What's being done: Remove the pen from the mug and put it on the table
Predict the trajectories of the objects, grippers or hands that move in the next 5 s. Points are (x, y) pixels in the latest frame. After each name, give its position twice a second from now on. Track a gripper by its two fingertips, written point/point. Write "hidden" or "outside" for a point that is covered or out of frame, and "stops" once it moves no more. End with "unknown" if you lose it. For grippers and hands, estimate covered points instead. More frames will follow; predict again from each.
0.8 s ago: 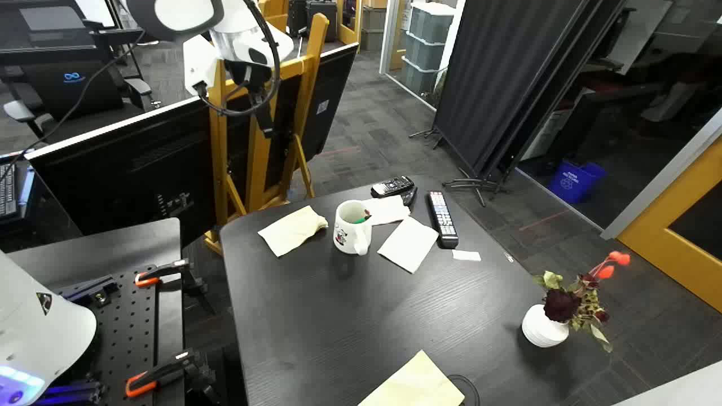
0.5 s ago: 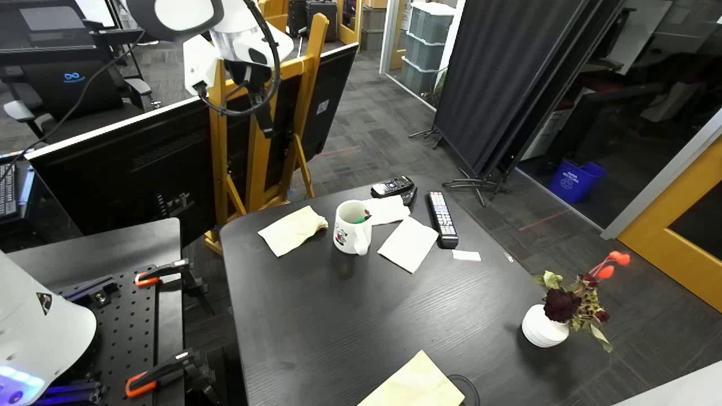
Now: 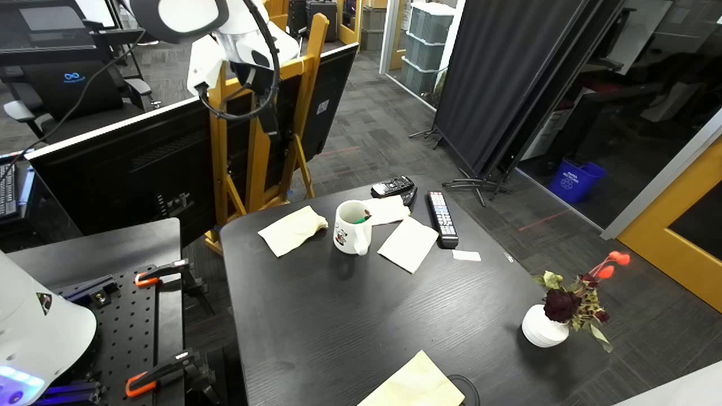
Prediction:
gripper: (277, 138)/(274, 112) (300, 157)/(307, 130) (316, 179)/(328, 153) (324, 192)/(338, 167) (335, 204)/(348, 180) (347, 210)/(356, 190) (353, 211)/(359, 196) (355, 214)/(360, 202) (357, 218)/(361, 208) (357, 222)/(362, 212) (359, 219)/(360, 217)

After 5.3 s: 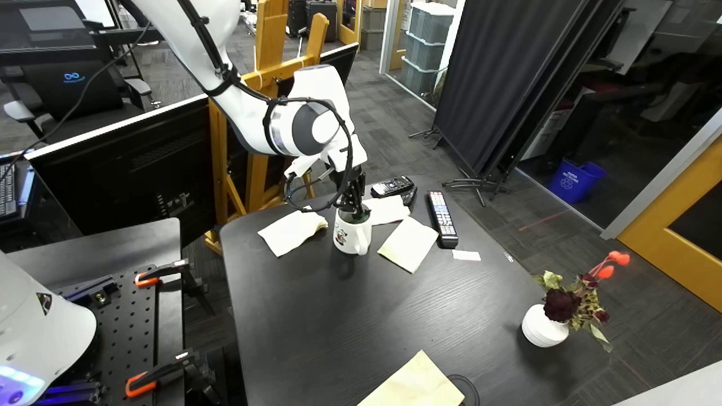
green pen: (357, 222) (359, 212) (361, 203) (358, 194) (354, 185) (341, 206) (338, 241) (344, 270) (357, 288) (367, 308) (360, 320)
gripper: (358, 217)/(360, 214) (362, 206)/(364, 203) (365, 197)/(367, 194) (364, 187)/(366, 184) (357, 176)/(359, 173) (341, 196)/(344, 193) (339, 240)/(342, 236) (346, 271)/(349, 266) (361, 288)/(363, 283) (375, 310)/(376, 305) (371, 322)/(372, 317)

